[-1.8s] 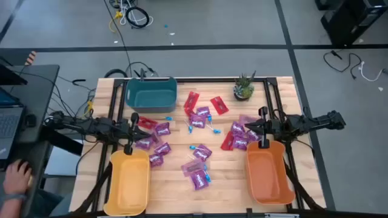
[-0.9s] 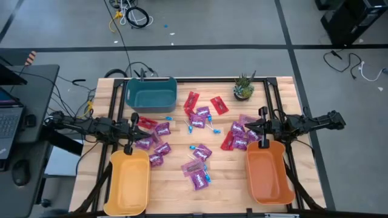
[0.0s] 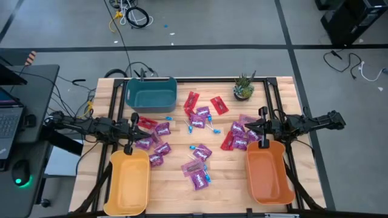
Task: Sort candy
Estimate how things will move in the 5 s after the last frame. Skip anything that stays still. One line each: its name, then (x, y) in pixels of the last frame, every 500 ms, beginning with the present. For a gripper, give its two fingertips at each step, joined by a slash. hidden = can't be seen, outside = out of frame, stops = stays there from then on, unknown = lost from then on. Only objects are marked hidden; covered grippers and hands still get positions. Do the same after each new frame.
robot's left gripper: (151, 136)/(151, 136) (151, 136)/(151, 137) (151, 136)/(151, 136) (151, 136)/(151, 136) (148, 133)/(148, 133) (130, 121)/(129, 121) (131, 130)/(131, 130) (130, 130)/(130, 130) (131, 125)/(131, 126) (140, 116)/(140, 117) (148, 111)/(148, 111)
robot's right gripper: (244, 126)/(244, 125) (244, 126)/(244, 125) (244, 126)/(244, 125) (244, 126)/(244, 125) (246, 124)/(246, 124) (250, 119)/(250, 119) (255, 112)/(255, 111) (257, 110)/(257, 109) (259, 108)/(259, 108) (246, 104)/(246, 103) (229, 101)/(229, 101)

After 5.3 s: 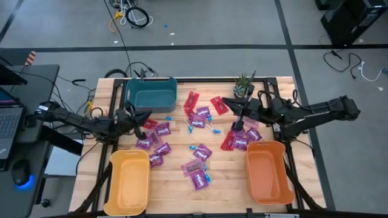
robot's left gripper: (153, 111)/(153, 112) (155, 111)/(155, 112) (159, 106)/(159, 106) (163, 113)/(163, 113) (165, 123)/(165, 123) (161, 109)/(161, 110) stops
robot's right gripper: (221, 99)/(221, 99) (211, 98)/(211, 97) (204, 103)/(205, 102) (202, 110)/(202, 109) (202, 112)/(203, 110) (202, 112)/(202, 110) (199, 119)/(200, 117) (199, 125)/(201, 120) (196, 130)/(197, 122) stops

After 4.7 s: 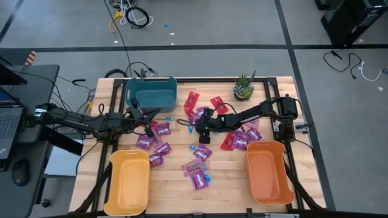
purple candy packet: (198, 121) (198, 121) (198, 121) (198, 119) (201, 116) (213, 125) (227, 134) (243, 141) (253, 147) (259, 154) (261, 155)
robot's right gripper: (197, 128)/(198, 121) (198, 127)/(198, 123) (198, 125)/(198, 125) (197, 123)/(197, 123) (201, 119)/(201, 119) (214, 128)/(214, 128) (231, 140)/(231, 140) (246, 146)/(246, 146) (261, 154)/(261, 154) (264, 159)/(264, 159) (262, 165)/(262, 165)

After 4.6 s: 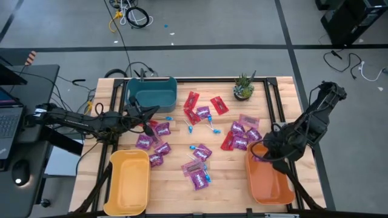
robot's right gripper: (264, 161)/(264, 161) (262, 165)/(262, 165) (262, 162)/(262, 162) (265, 158)/(265, 158) (265, 163)/(265, 163) (262, 164)/(262, 164) (261, 163)/(261, 163) (264, 163)/(264, 160) (267, 165)/(268, 162) (249, 135)/(249, 134) (218, 103)/(218, 103)

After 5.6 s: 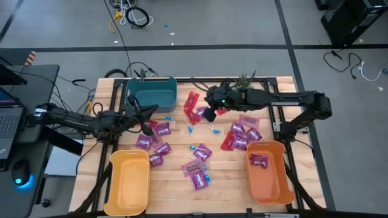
robot's right gripper: (204, 100)/(204, 100) (201, 103)/(201, 103) (197, 107)/(198, 106) (196, 114)/(196, 110) (197, 116)/(199, 110) (200, 117)/(202, 111) (200, 119)/(202, 112) (202, 116)/(202, 114) stops

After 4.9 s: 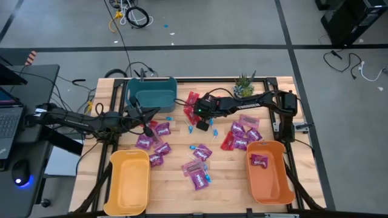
purple candy packet: hidden hidden hidden (204, 118) (207, 124) (213, 134) (225, 146) (241, 144) (256, 144) (263, 148) (266, 150)
robot's right gripper: (201, 113)/(201, 113) (199, 114)/(199, 114) (201, 116)/(201, 116) (202, 120)/(202, 120) (208, 127)/(208, 127) (214, 137)/(214, 137) (227, 152)/(227, 152) (242, 151)/(242, 151) (254, 148)/(254, 148) (261, 152)/(261, 152) (267, 154)/(267, 154)

